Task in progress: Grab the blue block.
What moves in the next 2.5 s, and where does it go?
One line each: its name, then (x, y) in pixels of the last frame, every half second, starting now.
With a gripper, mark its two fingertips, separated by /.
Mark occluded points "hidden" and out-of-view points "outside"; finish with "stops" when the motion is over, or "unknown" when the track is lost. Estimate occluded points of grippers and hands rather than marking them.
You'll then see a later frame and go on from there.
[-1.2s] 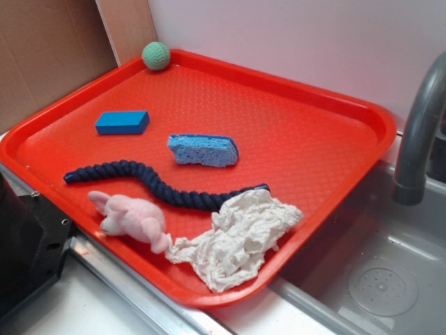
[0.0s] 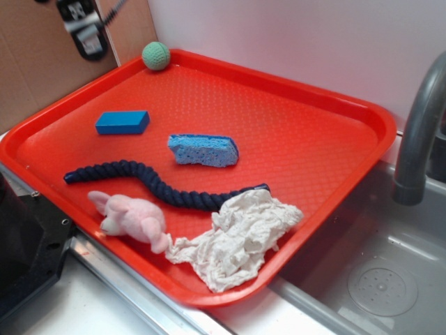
blue rectangular block: (123, 123) (122, 124) (121, 129) (122, 131) (98, 77) (72, 25)
robot's right gripper: (98, 34)/(107, 54) (137, 84)/(139, 111) (133, 112)/(127, 142) (146, 118)/(142, 144) (116, 70)/(125, 90) (90, 9)/(127, 21)

